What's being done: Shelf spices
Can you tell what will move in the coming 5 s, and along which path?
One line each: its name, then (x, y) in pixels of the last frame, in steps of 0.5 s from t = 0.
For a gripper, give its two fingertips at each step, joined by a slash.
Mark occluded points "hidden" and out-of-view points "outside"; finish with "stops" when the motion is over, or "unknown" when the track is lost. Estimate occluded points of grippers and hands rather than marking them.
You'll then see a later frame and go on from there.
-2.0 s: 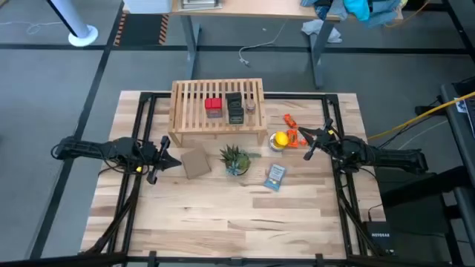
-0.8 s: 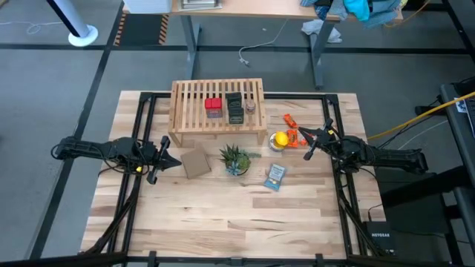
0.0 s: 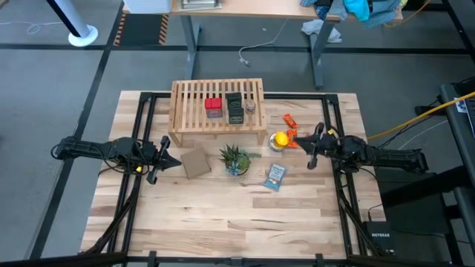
robot's right gripper: (293, 140)/(294, 139) (295, 138)/(295, 136) (288, 137)/(291, 128) (267, 121)/(272, 113) (261, 112)/(264, 103) (251, 110)/(252, 102) (248, 110)/(248, 101) (248, 111)/(248, 97) (245, 112)/(245, 99) (245, 110)/(245, 102) (247, 111)/(247, 103)

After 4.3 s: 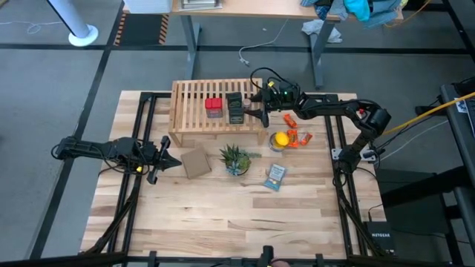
small glass spice jar: (247, 105) (253, 105) (259, 105) (269, 126) (276, 148) (269, 171) (262, 191) (256, 195) stops
robot's right gripper: (245, 111)/(245, 101) (245, 110)/(245, 103) (257, 111)/(258, 103) (271, 130)/(273, 122) (275, 153)/(278, 145) (274, 177)/(277, 169) (256, 197)/(259, 188) (253, 199)/(256, 190) (252, 204)/(257, 187) (255, 204)/(259, 186) (264, 197)/(268, 178)

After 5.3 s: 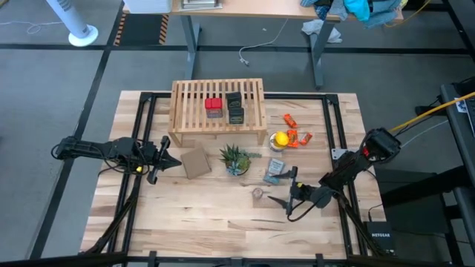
robot's left gripper: (182, 164)/(182, 164) (182, 164)/(182, 164) (180, 154)/(180, 154) (193, 157)/(193, 157) (202, 172)/(202, 172) (214, 190)/(214, 190) (229, 198)/(229, 198) (239, 203)/(239, 203) (246, 202)/(246, 202) (250, 202)/(250, 202) (248, 197)/(248, 197)
robot's right gripper: (268, 196)/(271, 176) (270, 182)/(275, 163) (268, 176)/(272, 157) (268, 179)/(271, 161) (267, 179)/(269, 165) (268, 183)/(268, 175) (270, 193)/(269, 187) (270, 186)/(270, 185) (265, 189)/(265, 189) (259, 194)/(259, 194) (256, 200)/(256, 200)

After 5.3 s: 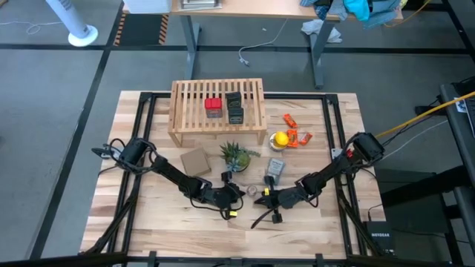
robot's left gripper: (245, 193)/(245, 193) (244, 200)/(244, 200) (242, 197)/(242, 197) (241, 177)/(241, 177) (226, 149)/(226, 149) (203, 138)/(203, 138) (192, 141)/(192, 141) (188, 143)/(188, 143) stops
robot's right gripper: (255, 202)/(255, 202) (255, 201)/(255, 200) (257, 196)/(257, 196) (261, 184)/(262, 175) (257, 157)/(263, 143) (257, 128)/(265, 116) (262, 136)/(268, 121) (257, 135)/(261, 120) (253, 128)/(257, 112) (246, 122)/(250, 107) (239, 122)/(244, 107)

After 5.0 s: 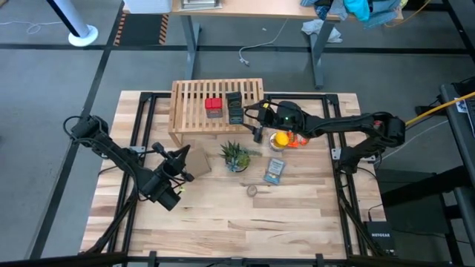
black spice tin: (236, 116) (236, 116) (235, 116) (241, 124) (250, 134) (257, 149) (262, 167) (269, 166) (260, 172) (255, 175) (254, 176)
robot's right gripper: (240, 122)/(244, 107) (236, 124)/(240, 109) (237, 121)/(239, 113) (237, 120)/(239, 114) (253, 128)/(253, 123) (261, 156)/(261, 150) (265, 174)/(266, 168) (270, 170)/(272, 165) (260, 176)/(261, 171) (254, 179)/(257, 173) (255, 179)/(258, 172)

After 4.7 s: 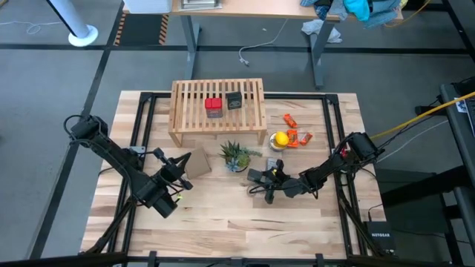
robot's left gripper: (191, 153)/(191, 153) (191, 153)/(191, 153) (191, 153)/(191, 153) (191, 153)/(191, 153) (191, 154)/(191, 154) (191, 158)/(191, 158) (185, 158)/(185, 158) (183, 162)/(183, 162) stops

